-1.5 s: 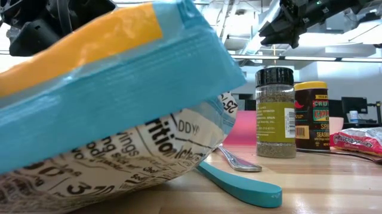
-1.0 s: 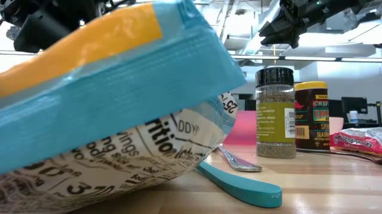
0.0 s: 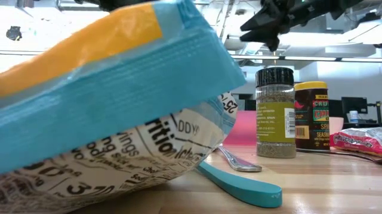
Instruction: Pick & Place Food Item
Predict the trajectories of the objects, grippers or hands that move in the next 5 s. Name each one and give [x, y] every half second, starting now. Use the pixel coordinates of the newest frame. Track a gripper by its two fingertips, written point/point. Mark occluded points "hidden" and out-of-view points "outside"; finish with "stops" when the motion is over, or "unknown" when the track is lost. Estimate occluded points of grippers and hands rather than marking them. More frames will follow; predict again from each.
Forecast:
robot's left gripper: [162, 4]/[162, 4] [166, 16]/[166, 16] [179, 24]/[179, 24] [181, 21]/[181, 21] [183, 20]/[183, 20] [193, 18]/[193, 18] [192, 19]/[192, 19] [192, 19]/[192, 19] [192, 19]/[192, 18] [192, 24]/[195, 13] [187, 16]/[190, 4]
robot's right gripper: [241, 30]/[240, 39] [231, 29]/[230, 39] [223, 33]/[221, 43] [223, 35]/[221, 46] [214, 30]/[212, 45] [214, 55]/[212, 67] [213, 41]/[210, 54] [212, 46]/[211, 51] [211, 44]/[210, 49] [212, 48]/[211, 51] [211, 50]/[211, 50]

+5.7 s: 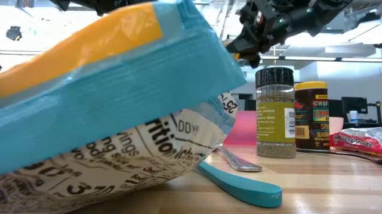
yellow snack bag: [214, 70] [235, 68] [246, 79] [255, 88] [255, 91] [255, 94] [256, 96] [257, 100] [258, 104] [257, 108] [256, 113]
robot's right gripper: [220, 55]/[220, 55] [243, 53]/[243, 53] [259, 65]/[259, 65] [264, 76]/[264, 76] [261, 85]/[261, 85] [261, 81]/[261, 81] [262, 82]/[262, 82] [267, 92]/[267, 92] [268, 87]/[268, 87] [270, 95]/[271, 96] [267, 105]/[270, 109]

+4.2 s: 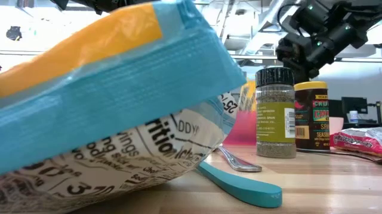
yellow snack bag: [258, 105] [256, 110] [255, 115] [254, 121] stops
robot's right gripper: [270, 92]/[270, 92] [270, 98]/[271, 100] [266, 102]/[270, 108] [269, 86]/[274, 95] [278, 49]/[278, 66] [300, 47]/[296, 65] [324, 56]/[320, 73] [338, 76]/[336, 90] [344, 91]/[343, 104] [343, 104]/[341, 114] [341, 106]/[339, 117]

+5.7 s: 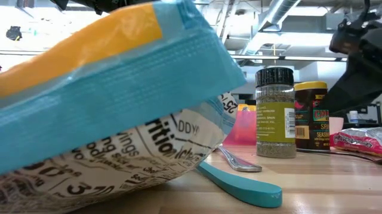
dark seasoning jar with yellow lid: [311, 117] [311, 117] [311, 117] [310, 117] [310, 117] [310, 117] [310, 117] [310, 117] [310, 117] [309, 108] [297, 68]
robot's right gripper: [320, 106]/[320, 113] [313, 121]/[316, 124] [302, 133]/[308, 133] [296, 135]/[303, 135] [296, 136]/[302, 136] [296, 136]/[302, 136] [296, 136]/[302, 136] [296, 136]/[302, 136] [296, 136]/[302, 136] [297, 136]/[302, 136] [281, 83]/[284, 87]

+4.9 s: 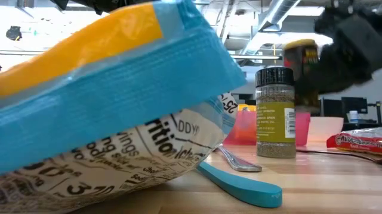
dark seasoning jar with yellow lid: [301, 76] [279, 37] [251, 33] [230, 39] [212, 43] [211, 42] [210, 41] [209, 39] [208, 36] [208, 34] [208, 31]
robot's left gripper: [173, 23]/[174, 13] [173, 22]/[175, 12] [174, 18]/[175, 8] [180, 32]/[180, 23] [180, 32]/[180, 22] [182, 27]/[182, 17] [182, 26]/[183, 16] [181, 37]/[181, 13] [193, 38]/[195, 10] [199, 42]/[201, 13] [204, 42]/[207, 11]
robot's right gripper: [285, 95]/[288, 98] [267, 53]/[268, 61] [240, 43]/[241, 54] [217, 48]/[219, 59] [197, 56]/[200, 66] [198, 55]/[201, 66] [198, 55]/[201, 66] [198, 55]/[201, 66] [195, 47]/[197, 60] [193, 39]/[195, 53] [194, 39]/[195, 54]

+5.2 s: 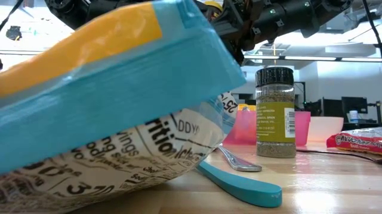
robot's left gripper: [205, 39]/[207, 8] [206, 35]/[207, 1] [211, 33]/[212, 1] [214, 35]/[215, 6] [214, 35]/[215, 8] [214, 34]/[216, 7] [214, 35]/[216, 8] [212, 42]/[215, 17] [212, 41]/[215, 18] stops
robot's right gripper: [194, 39]/[195, 54] [194, 37]/[194, 53] [193, 33]/[193, 49] [193, 38]/[193, 54] [192, 37]/[192, 53] [192, 36]/[192, 52] [191, 34]/[191, 50] [185, 46]/[186, 60] stops

